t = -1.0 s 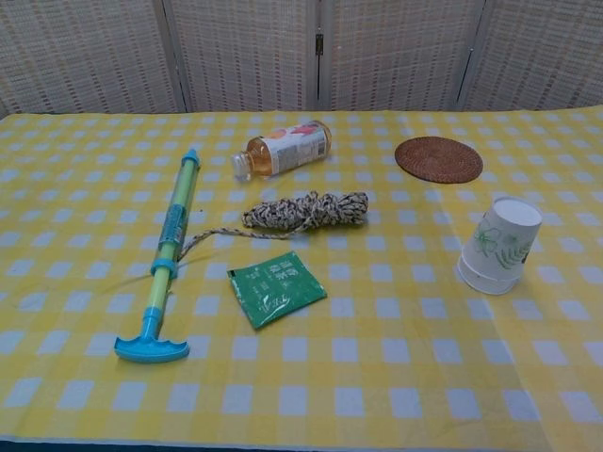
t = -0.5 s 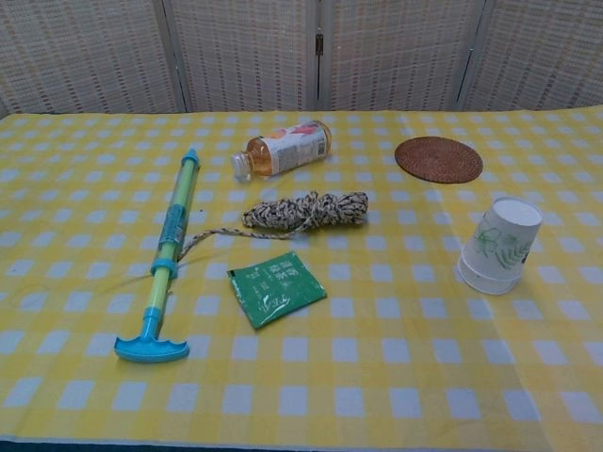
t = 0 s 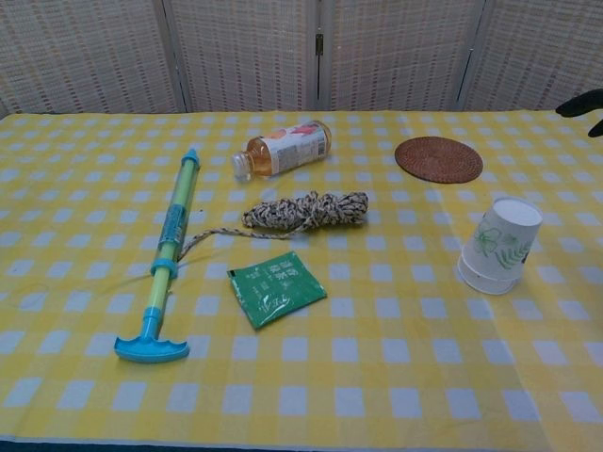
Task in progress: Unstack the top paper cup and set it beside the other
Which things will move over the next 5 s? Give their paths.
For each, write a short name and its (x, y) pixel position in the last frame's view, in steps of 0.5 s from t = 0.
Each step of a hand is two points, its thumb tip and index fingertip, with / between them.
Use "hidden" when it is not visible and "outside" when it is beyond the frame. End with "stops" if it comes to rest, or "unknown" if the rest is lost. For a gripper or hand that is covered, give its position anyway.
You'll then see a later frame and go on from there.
white paper cup with green leaf print: (500, 242) (500, 242) (500, 242) (500, 240) (500, 236) (515, 198) (487, 182) (440, 222) (426, 241) (422, 250) (416, 256)
black and silver robot hand: (589, 135)/(557, 111) (545, 222)/(486, 161) (535, 234)/(482, 189) (529, 231)/(485, 197) (530, 225)/(490, 197) (552, 188)/(506, 157) (527, 171)/(479, 137) (471, 211)/(430, 181) (451, 231)/(414, 203) (451, 234)/(411, 203) (493, 184)/(449, 135)

